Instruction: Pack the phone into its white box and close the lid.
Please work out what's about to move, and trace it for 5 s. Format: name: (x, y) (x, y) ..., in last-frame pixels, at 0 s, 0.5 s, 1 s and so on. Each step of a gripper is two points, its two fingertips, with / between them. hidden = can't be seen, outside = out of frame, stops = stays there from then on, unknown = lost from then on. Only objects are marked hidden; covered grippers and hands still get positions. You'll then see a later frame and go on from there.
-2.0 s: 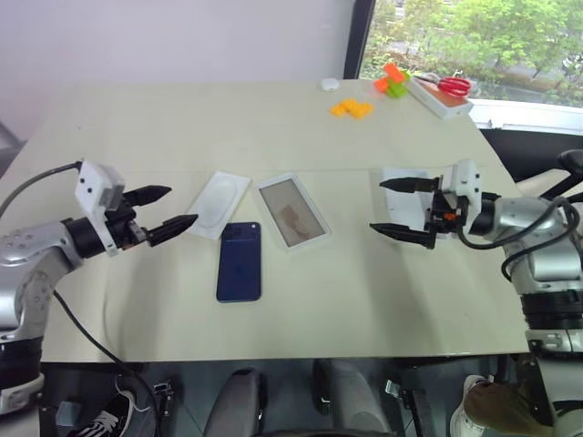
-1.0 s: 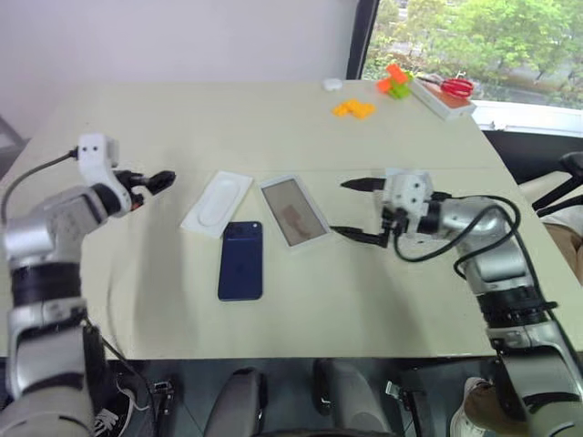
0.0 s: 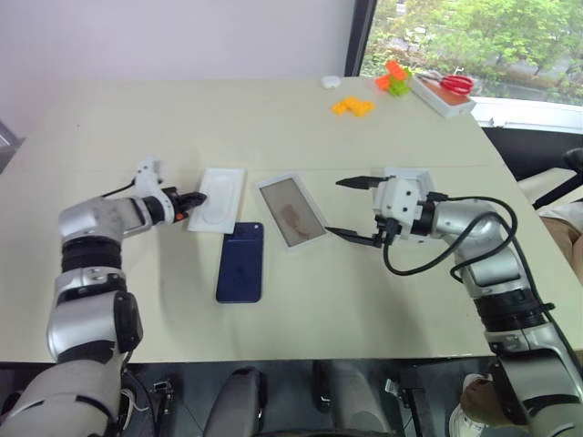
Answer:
white moulded insert tray: (217, 200) (223, 191) (250, 194) (276, 199) (289, 203) (288, 201) (291, 203) (296, 206) (295, 207) (296, 210) (299, 213)
left gripper: (207, 196)/(200, 201) (215, 191)/(212, 196) (244, 197)/(241, 201) (268, 202)/(266, 207) (286, 195)/(279, 205) (297, 185)/(281, 200) (287, 183)/(274, 195) (273, 183)/(266, 191) (288, 205)/(284, 210) (308, 223)/(303, 226) (313, 224)/(307, 227)
right gripper: (324, 228)/(335, 183) (334, 231)/(345, 188) (345, 233)/(356, 190) (353, 234)/(363, 192) (352, 232)/(363, 190) (349, 232)/(360, 190) (344, 226)/(357, 185) (337, 218)/(352, 178) (339, 217)/(355, 177) stops

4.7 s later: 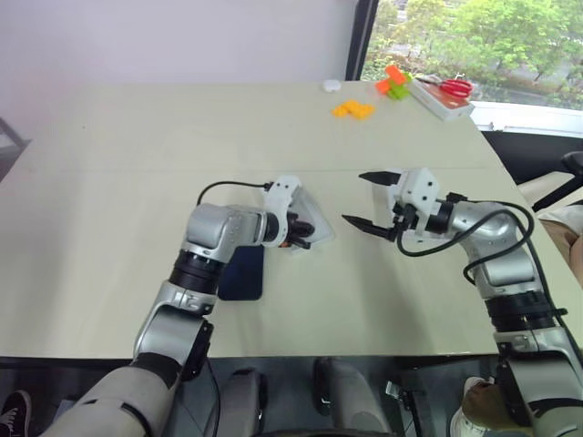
left gripper: (314, 229)/(309, 230) (295, 214)/(289, 217) (258, 197)/(253, 202) (246, 209)/(240, 214) (240, 206)/(234, 210) (254, 208)/(249, 212) (265, 208)/(260, 211) (251, 201)/(246, 204) (217, 217)/(211, 221) (190, 254)/(185, 257) (220, 248)/(212, 253)
right gripper: (341, 215)/(358, 176) (339, 219)/(356, 180) (334, 228)/(348, 191) (323, 240)/(332, 203) (330, 218)/(340, 194) (327, 210)/(331, 208) (329, 208)/(333, 206) (333, 199)/(336, 196) (301, 213)/(304, 202) (276, 241)/(276, 237) (281, 276)/(283, 274)

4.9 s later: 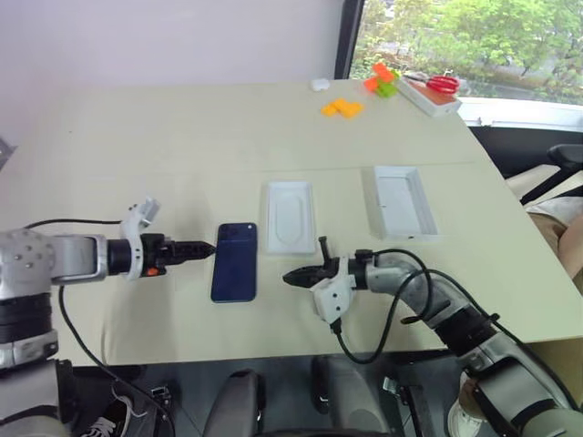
white moulded insert tray: (291, 217) (289, 218) (290, 219) (292, 220) (295, 220) (293, 220) (294, 220) (294, 220) (301, 219) (304, 220) (302, 225)
white box base: (291, 218) (289, 220) (290, 221) (292, 222) (295, 222) (293, 222) (294, 222) (294, 222) (301, 221) (304, 221) (302, 226)
dark blue phone: (235, 262) (234, 263) (241, 265) (247, 267) (251, 267) (249, 266) (240, 259) (242, 254) (226, 215) (221, 193) (220, 194)
white box lid with phone picture: (404, 202) (400, 205) (399, 206) (398, 206) (400, 208) (397, 207) (400, 207) (400, 207) (412, 206) (419, 206) (419, 206)
left gripper: (216, 249)/(210, 252) (237, 248)/(220, 254) (243, 253)/(224, 259) (250, 258)/(229, 263) (253, 260)/(233, 265) (253, 260)/(231, 265) (262, 263)/(239, 268) (246, 267)/(239, 270) (232, 229)/(226, 234) (228, 209)/(224, 215) (228, 210)/(223, 215)
right gripper: (282, 279)/(284, 276) (277, 268)/(279, 265) (264, 267)/(265, 264) (250, 265)/(252, 263) (254, 268)/(256, 265) (271, 275)/(272, 272) (261, 269)/(263, 267) (261, 269)/(263, 267) (280, 286)/(274, 246) (296, 271)/(291, 234) (297, 277)/(297, 253)

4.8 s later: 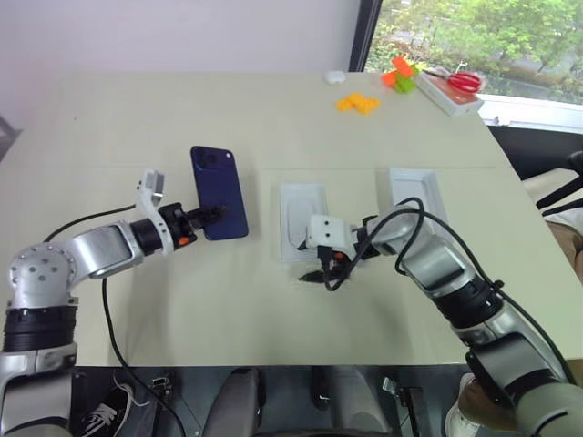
white moulded insert tray: (303, 221) (299, 230) (288, 242) (288, 246) (288, 246) (286, 246) (286, 246) (286, 247) (286, 247) (286, 243) (287, 236)
white box base: (303, 223) (299, 231) (288, 244) (288, 247) (288, 248) (286, 248) (286, 248) (286, 249) (286, 249) (286, 245) (287, 238)
dark blue phone: (220, 193) (221, 195) (223, 188) (233, 198) (252, 215) (271, 233) (285, 244) (285, 246) (285, 247) (286, 243) (287, 236)
left gripper: (228, 209)/(223, 215) (228, 211)/(224, 216) (231, 204)/(226, 209) (241, 213)/(236, 218) (261, 224)/(252, 229) (283, 234)/(270, 240) (295, 241)/(276, 248) (279, 238)/(263, 244) (248, 240)/(240, 243) (241, 240)/(236, 243) (253, 235)/(249, 239)
right gripper: (298, 279)/(297, 249) (296, 276)/(296, 260) (282, 290)/(285, 269) (287, 278)/(291, 239) (294, 275)/(298, 233) (301, 276)/(305, 235) (303, 274)/(307, 233) (302, 268)/(306, 229) (308, 242)/(311, 223) (312, 226)/(314, 222) (311, 227)/(314, 223)

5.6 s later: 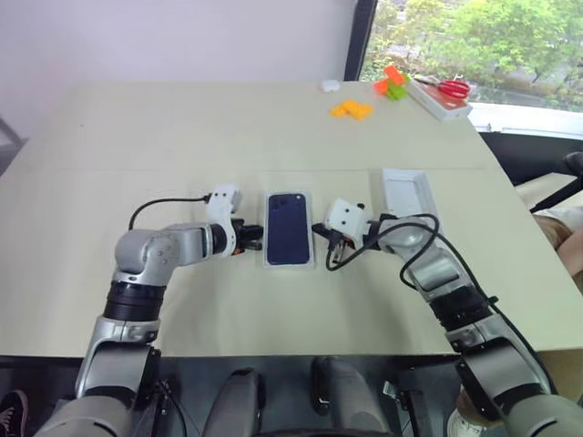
white box lid with phone picture: (413, 205) (413, 205) (413, 205) (413, 205) (413, 205) (402, 198) (352, 163) (301, 129) (279, 144) (270, 214) (271, 216)
left gripper: (268, 230)/(264, 234) (259, 231)/(255, 235) (278, 209)/(271, 214) (275, 220)/(265, 221) (275, 207)/(247, 193) (247, 225)/(228, 200) (243, 212)/(223, 189) (239, 198)/(217, 178) (241, 196)/(217, 177) (250, 208)/(230, 188) (257, 217)/(244, 205)
right gripper: (311, 229)/(313, 226) (313, 232)/(316, 229) (301, 214)/(304, 210) (302, 223)/(306, 221) (328, 196)/(339, 201) (350, 189)/(372, 190) (319, 153)/(334, 157) (289, 117)/(296, 125) (272, 124)/(280, 134) (262, 193)/(269, 202) (265, 194)/(272, 205)

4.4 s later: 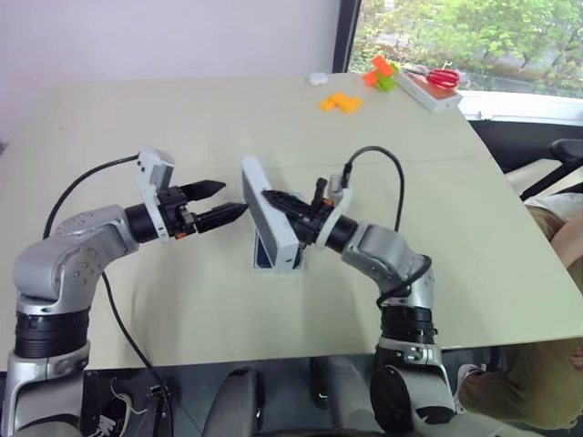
white box lid with phone picture: (270, 213) (271, 216) (275, 215) (280, 215) (272, 227) (264, 239) (264, 239) (266, 239) (270, 238) stops
left gripper: (249, 206)/(227, 184) (256, 218)/(241, 204) (263, 216)/(254, 209) (271, 215)/(266, 214) (271, 215)/(266, 214) (261, 213)/(257, 212) (217, 240)/(213, 239) (220, 255)/(216, 254) (236, 250)/(231, 249) (241, 246)/(237, 245) (247, 242)/(243, 241)
right gripper: (261, 192)/(269, 201) (263, 195)/(271, 204) (270, 193)/(277, 208) (276, 190)/(283, 211) (281, 194)/(287, 207) (291, 191)/(295, 198) (297, 196)/(300, 195) (298, 211)/(301, 208) (299, 224)/(301, 221) stops

